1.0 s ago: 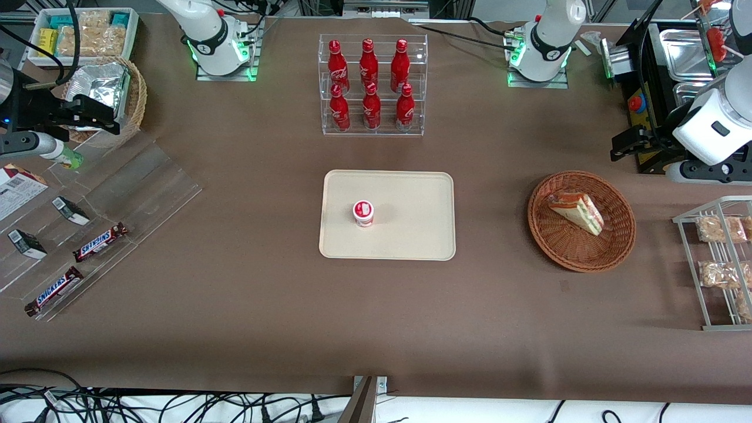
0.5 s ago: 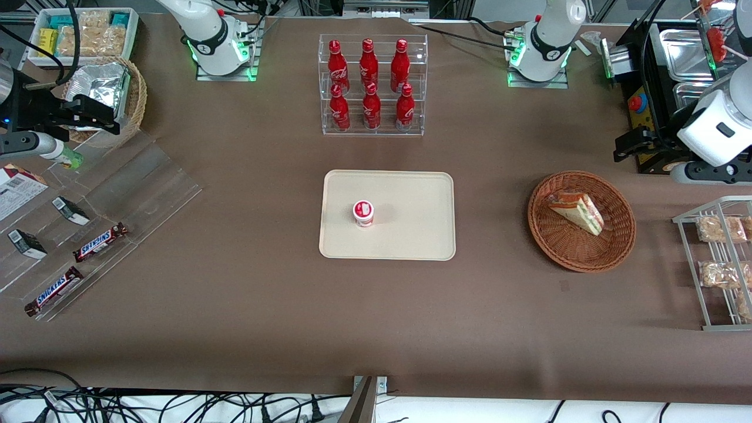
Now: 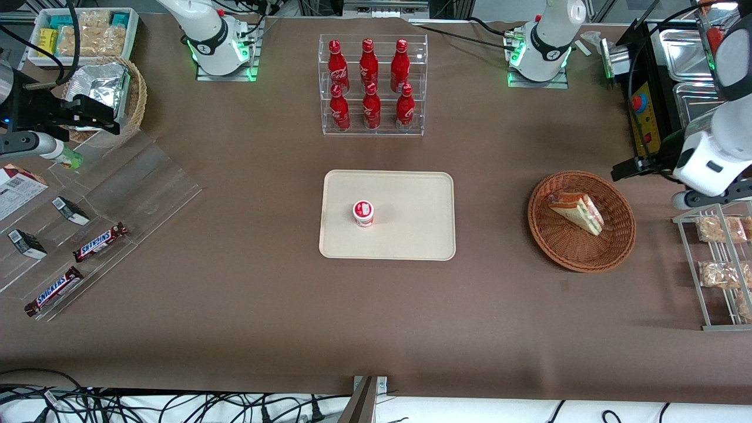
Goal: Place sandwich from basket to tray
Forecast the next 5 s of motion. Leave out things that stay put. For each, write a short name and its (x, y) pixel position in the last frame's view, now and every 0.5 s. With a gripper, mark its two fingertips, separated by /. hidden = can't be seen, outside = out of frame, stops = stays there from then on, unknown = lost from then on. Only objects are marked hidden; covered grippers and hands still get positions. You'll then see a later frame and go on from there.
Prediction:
wrapped triangular sandwich: (578, 211) (578, 211) (578, 211) (578, 211) (578, 211) (578, 211) (580, 211) (592, 208) (546, 204) (501, 200) (461, 203)
gripper: (613, 177)/(654, 168) (591, 203)/(620, 183) (579, 212)/(601, 188) (576, 214)/(594, 190) (572, 218)/(587, 195) (574, 220)/(587, 197) (577, 215)/(582, 207) (596, 208)/(599, 203) (579, 195)/(584, 191) (498, 187)/(505, 186) (435, 185)/(441, 185)

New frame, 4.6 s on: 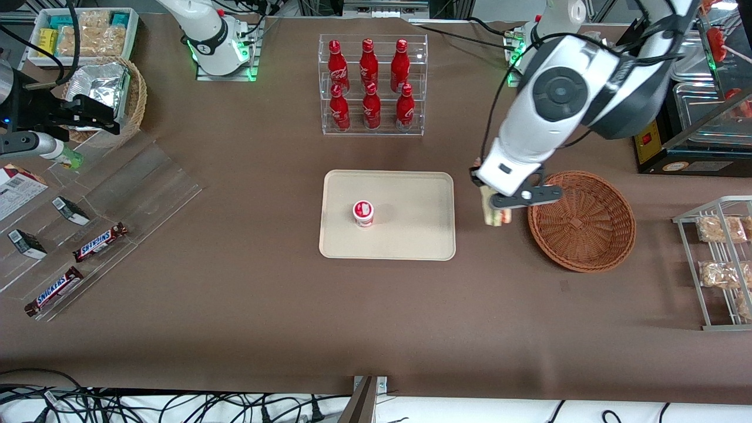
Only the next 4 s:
wrapped triangular sandwich: (496, 200) (456, 203) (425, 206) stops
gripper: (489, 186)/(496, 185) (433, 186)/(439, 186) (420, 200)/(426, 200) (419, 205)/(424, 204) (409, 207)/(428, 204) (430, 222)/(464, 209) (472, 211)/(507, 189) (513, 201)/(548, 176) (595, 184)/(636, 166)

